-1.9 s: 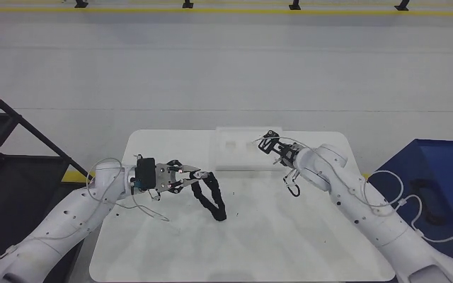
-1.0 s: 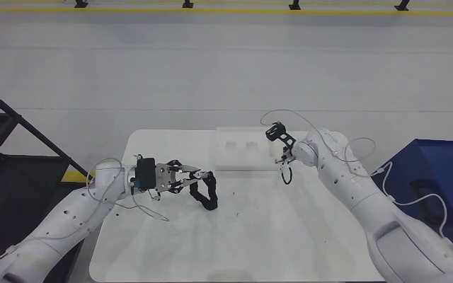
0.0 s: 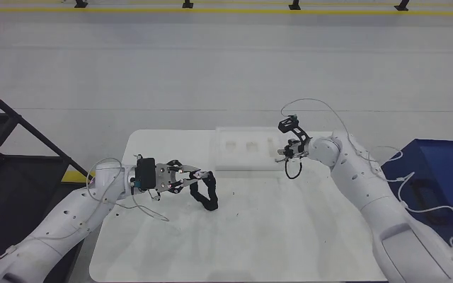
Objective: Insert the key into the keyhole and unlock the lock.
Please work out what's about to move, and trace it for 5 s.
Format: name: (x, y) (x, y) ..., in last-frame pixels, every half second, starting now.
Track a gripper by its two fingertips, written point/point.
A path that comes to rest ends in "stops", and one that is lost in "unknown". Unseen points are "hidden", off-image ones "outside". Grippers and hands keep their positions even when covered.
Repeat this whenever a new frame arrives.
robot's right gripper: (277, 153)/(290, 146) (271, 155)/(294, 143) (272, 156)/(293, 148) (280, 154)/(298, 157) (280, 157)/(295, 162) (279, 153)/(294, 160) (279, 153)/(293, 160) (279, 150)/(295, 159) (281, 153)/(291, 159) (281, 159)/(286, 161) (284, 157)/(285, 157)

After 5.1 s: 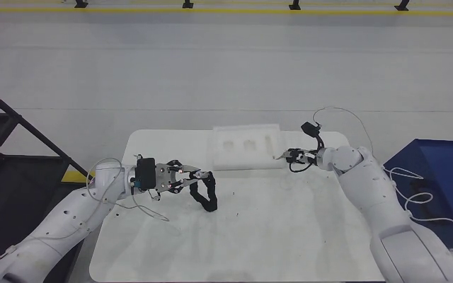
black chain lock: (205, 191) (205, 191) (205, 191) (205, 191) (205, 191) (213, 190) (234, 184) stops
small metal key: (280, 157) (279, 152) (275, 154) (271, 157) (267, 161) (262, 161) (258, 163) stops
robot's left gripper: (202, 173)/(202, 175) (202, 173)/(202, 175) (202, 173)/(202, 175) (202, 173)/(202, 175) (202, 173)/(202, 175) (216, 170)/(216, 172) (245, 162)/(245, 164) (246, 160)/(246, 162) (250, 163)/(250, 165) stops
robot's right gripper: (284, 155)/(285, 155) (283, 149)/(283, 149) (281, 153)/(282, 152) (273, 162)/(273, 161) (271, 158)/(271, 157) (264, 158)/(265, 158) stops

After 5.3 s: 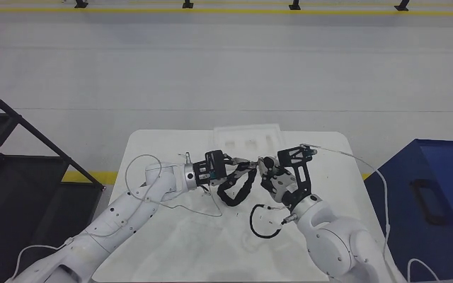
black chain lock: (237, 184) (237, 184) (236, 185) (232, 187) (229, 189) (230, 192) (233, 194) (233, 195) (233, 193) (238, 199) (240, 205)
small metal key: (258, 163) (256, 164) (254, 167) (250, 169) (250, 171) (254, 178) (257, 182) (257, 184) (256, 181) (255, 178) (254, 178)
robot's left gripper: (251, 164)/(252, 166) (252, 164)/(252, 166) (249, 165)/(249, 167) (241, 175)/(241, 177) (238, 170)/(237, 172) (243, 177)/(242, 179) (245, 181)/(245, 183) (245, 183)/(245, 185) (245, 183)/(245, 185) (247, 179)/(246, 181) (243, 174)/(243, 176)
robot's right gripper: (259, 162)/(260, 162) (257, 163)/(257, 163) (244, 175)/(277, 155) (251, 200)/(277, 166) (251, 201)/(274, 161) (262, 207)/(269, 155) (257, 197)/(261, 169) (256, 190)/(258, 177) (256, 181)/(256, 180) (254, 179)/(254, 179) (252, 195)/(269, 166)

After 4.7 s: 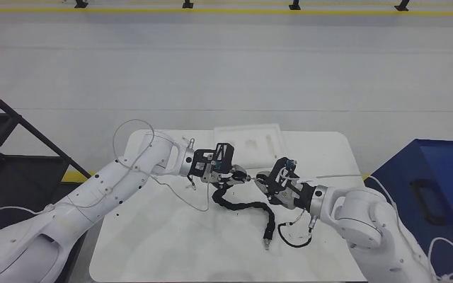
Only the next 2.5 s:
black chain lock: (243, 205) (238, 205) (234, 214) stops
small metal key: (255, 178) (253, 177) (250, 200) (246, 197) stops
robot's left gripper: (246, 178)/(246, 180) (240, 177)/(240, 178) (238, 198)/(238, 202) (236, 163)/(234, 202) (219, 111)/(222, 155) (203, 80)/(210, 126)
robot's right gripper: (253, 183)/(256, 179) (256, 195)/(280, 157) (261, 179)/(288, 142) (257, 175)/(282, 137) (251, 154)/(271, 115) (254, 139)/(278, 102)

